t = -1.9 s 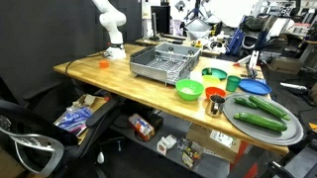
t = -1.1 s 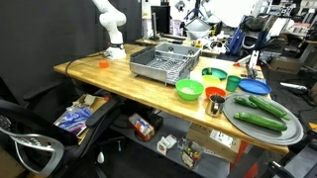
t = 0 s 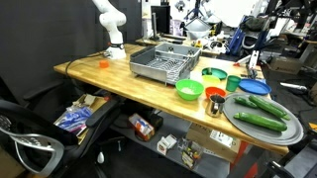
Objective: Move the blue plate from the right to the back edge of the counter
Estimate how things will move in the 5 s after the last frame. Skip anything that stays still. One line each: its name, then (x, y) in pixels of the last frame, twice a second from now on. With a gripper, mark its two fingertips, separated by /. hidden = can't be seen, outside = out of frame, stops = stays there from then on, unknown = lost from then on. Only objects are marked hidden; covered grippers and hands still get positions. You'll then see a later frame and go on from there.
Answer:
gripper: (297, 29)/(272, 29) (280, 47)/(256, 44) (268, 60)/(248, 57) (266, 60)/(247, 57) (264, 63)/(246, 59) (256, 70)/(240, 67) (250, 78)/(236, 74) (247, 80)/(233, 76) (249, 82)/(235, 78) (249, 84)/(235, 81) (250, 84)/(237, 81)

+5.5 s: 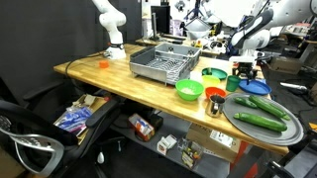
blue plate: (255, 87) (257, 87) (259, 87) (261, 86) (262, 82) (256, 73) (243, 62) (236, 59) (229, 56) (221, 52) (207, 50)
gripper: (248, 85)/(237, 83) (243, 84)/(240, 84) (243, 84)/(242, 84) (245, 81)/(244, 81) (246, 78)/(245, 78) (241, 66)/(241, 66) (227, 55)/(226, 55) (212, 47)/(212, 47) (209, 49)/(208, 49) (209, 49)/(208, 49) (192, 46)/(192, 46)

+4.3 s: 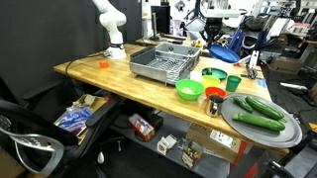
blue plate: (224, 53) (215, 50) (190, 48) (183, 48) (173, 48) (149, 58) (149, 81) (150, 89) (153, 91) (158, 90) (160, 94)
gripper: (209, 49)/(208, 49) (200, 46)/(199, 46) (176, 47)/(175, 48) (169, 46)/(168, 46) (162, 46)/(162, 46) (138, 57)/(137, 57) (142, 81)/(142, 82) (145, 90)/(145, 90) (147, 93)/(147, 93) (152, 92)/(152, 92) (155, 93)/(151, 95)

